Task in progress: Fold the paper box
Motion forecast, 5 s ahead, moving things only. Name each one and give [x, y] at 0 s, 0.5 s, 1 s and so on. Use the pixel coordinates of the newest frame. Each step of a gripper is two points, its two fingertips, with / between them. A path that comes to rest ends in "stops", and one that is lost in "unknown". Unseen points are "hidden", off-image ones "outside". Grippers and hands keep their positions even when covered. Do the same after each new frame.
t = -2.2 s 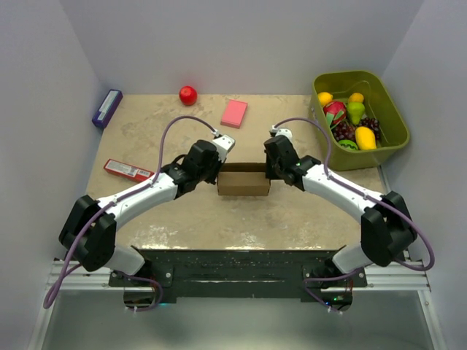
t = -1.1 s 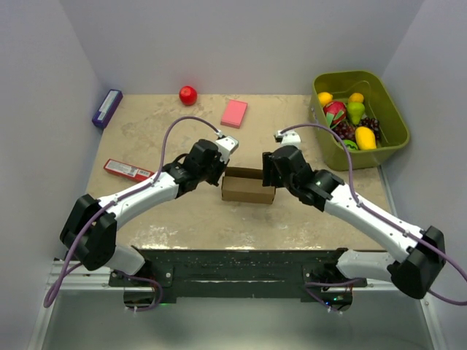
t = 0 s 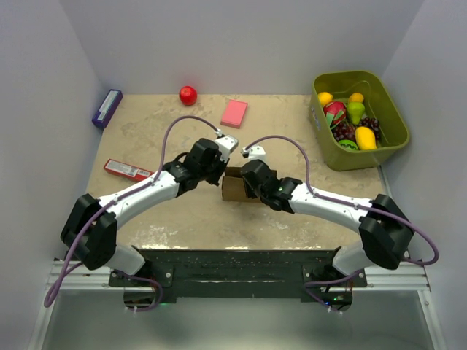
robot's left gripper: [221, 173]/[221, 173] [225, 175]/[225, 175] [227, 177]/[227, 177] [227, 178]/[227, 178] [229, 175]/[229, 175] [228, 174]/[228, 174] [230, 174]/[230, 174] [232, 176]/[232, 176] stops
robot's right gripper: [248, 185]/[253, 183] [248, 184]/[253, 183] [248, 184]/[252, 183] [247, 184]/[254, 182] [243, 189]/[261, 181] [247, 199]/[262, 188] [253, 197]/[262, 190] [254, 196]/[262, 190] [254, 196]/[262, 190] [250, 198]/[262, 190] [272, 187]/[287, 184]

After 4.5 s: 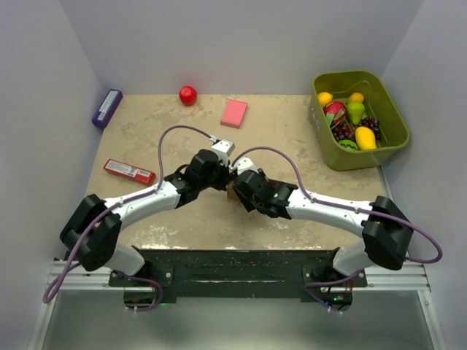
robot's right gripper: [249, 198]/[262, 190] [275, 186]/[290, 183] [283, 184]/[291, 183] [284, 183]/[284, 183] [283, 181]/[283, 181] [283, 180]/[283, 180] [283, 180]/[283, 180] [282, 181]/[282, 181] [280, 182]/[281, 182] [281, 184]/[281, 184] [281, 186]/[281, 186]

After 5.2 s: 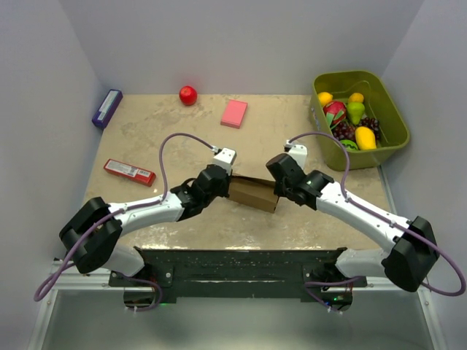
robot's left gripper: [229, 181]/[229, 181] [229, 182]/[229, 182] [229, 182]/[229, 182] [229, 183]/[229, 183] [228, 186]/[228, 186] [221, 192]/[238, 202] [212, 176]/[228, 182] [219, 172]/[233, 175] [220, 181]/[231, 183] [226, 182]/[232, 183] [226, 182]/[231, 183]
robot's right gripper: [281, 186]/[281, 186] [280, 185]/[280, 185] [281, 187]/[281, 187] [279, 192]/[279, 192] [277, 199]/[277, 199] [278, 199]/[278, 199] [278, 199]/[278, 199] [277, 199]/[277, 199] [277, 199]/[277, 199] [264, 201]/[287, 203] [272, 189]/[287, 193]

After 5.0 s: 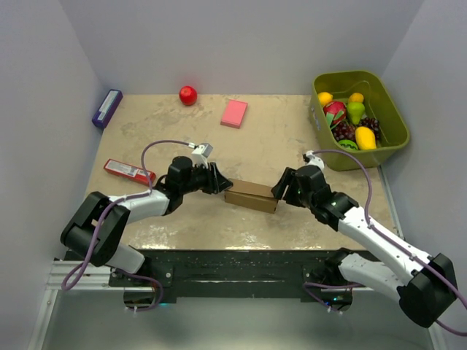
brown cardboard box: [252, 195] [252, 195] [251, 195] [251, 195] [251, 195] [251, 196] [250, 196] [250, 197] [250, 205] [248, 212] [248, 214]
robot's left gripper: [226, 182]/[231, 183] [226, 182]/[231, 183] [225, 182]/[229, 183] [220, 184]/[228, 185] [223, 186]/[226, 187] [222, 188]/[225, 189] [216, 181]/[228, 183] [219, 186]/[228, 188] [222, 200]/[231, 204] [211, 215]/[227, 222] [196, 181]/[214, 185]
robot's right gripper: [273, 190]/[287, 194] [276, 195]/[283, 198] [277, 196]/[277, 196] [278, 195]/[278, 195] [278, 195]/[278, 195] [280, 196]/[280, 196] [277, 190]/[285, 192] [272, 193]/[279, 194] [274, 202]/[278, 203] [270, 215]/[287, 216] [236, 233]/[256, 220]

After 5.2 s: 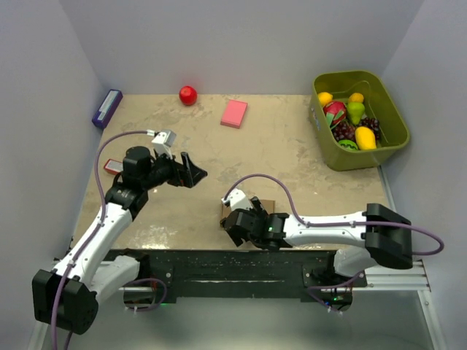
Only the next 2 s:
brown cardboard box: [248, 214] [242, 194] [244, 155] stops
robot's left gripper: [188, 168]/[206, 172] [179, 163]/[198, 168] [175, 163]/[194, 168] [165, 161]/[186, 164] [157, 154]/[179, 158]
robot's right gripper: [236, 230]/[256, 216] [238, 203]/[251, 192] [230, 156]/[241, 145] [236, 142]/[259, 130] [285, 148]/[311, 147]

